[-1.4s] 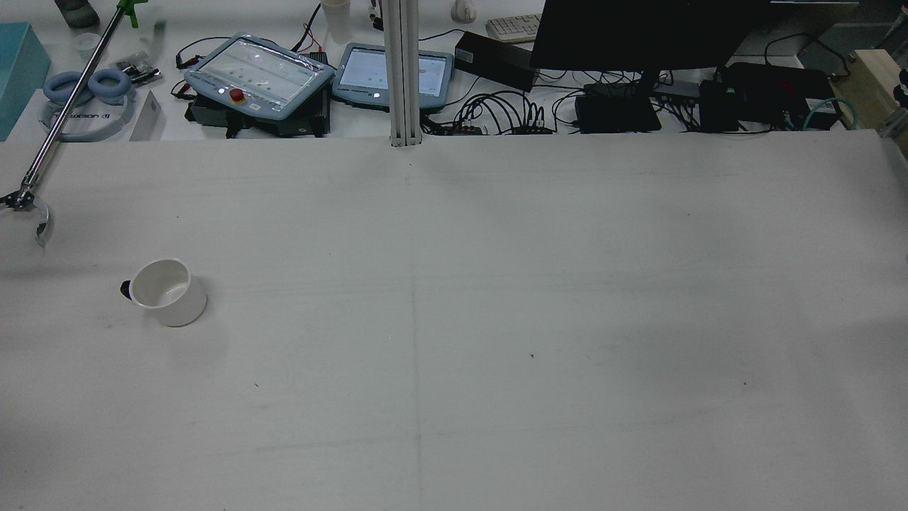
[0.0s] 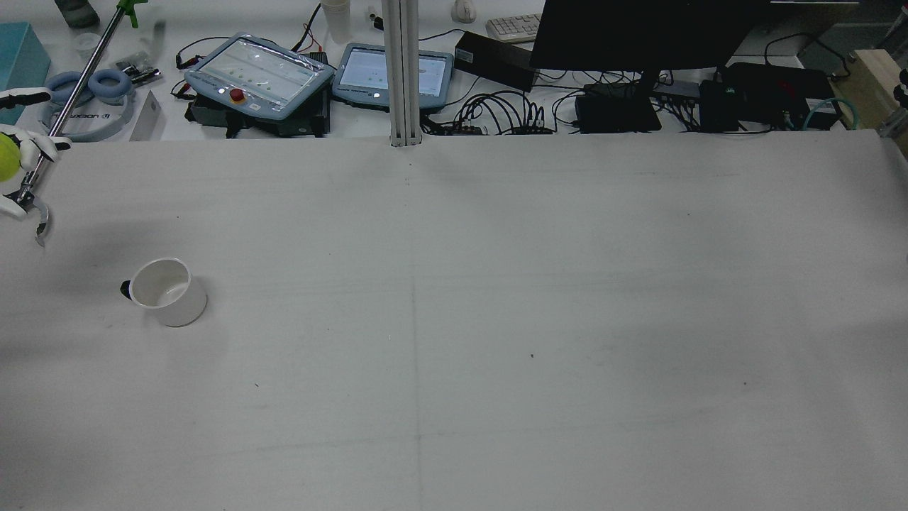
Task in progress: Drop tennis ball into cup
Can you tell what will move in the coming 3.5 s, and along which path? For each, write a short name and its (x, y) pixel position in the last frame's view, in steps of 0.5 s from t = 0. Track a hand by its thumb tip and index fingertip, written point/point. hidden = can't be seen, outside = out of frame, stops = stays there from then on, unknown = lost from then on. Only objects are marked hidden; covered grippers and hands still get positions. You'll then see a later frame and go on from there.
yellow tennis ball: (0, 156) (34, 177) (70, 205) (114, 224) (152, 235) (156, 241) (156, 243) (163, 305)
five-fingered robot hand: (26, 214)/(51, 95) (68, 240)/(99, 113) (102, 266)/(134, 143) (137, 285)/(172, 168) (172, 294)/(207, 182) (174, 298)/(210, 189) (173, 298)/(207, 189) (167, 288)/(203, 179)

